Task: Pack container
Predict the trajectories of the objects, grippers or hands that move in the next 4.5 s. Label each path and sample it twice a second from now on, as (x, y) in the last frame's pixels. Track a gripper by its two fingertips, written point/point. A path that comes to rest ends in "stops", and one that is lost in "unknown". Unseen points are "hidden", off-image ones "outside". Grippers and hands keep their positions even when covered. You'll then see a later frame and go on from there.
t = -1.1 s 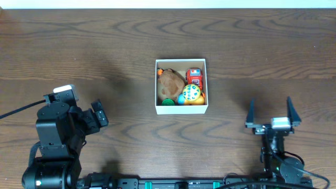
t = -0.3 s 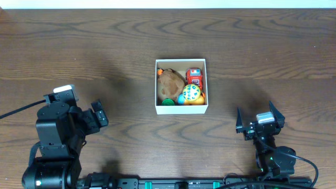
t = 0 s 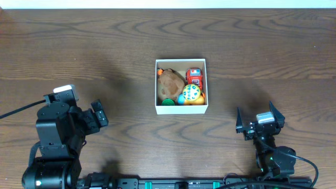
robot's left gripper: (65, 109)/(98, 102) (65, 109)/(98, 102) (66, 113)/(98, 105) (67, 127)/(98, 119) (79, 109)/(109, 106) (86, 109)/(115, 109) stops

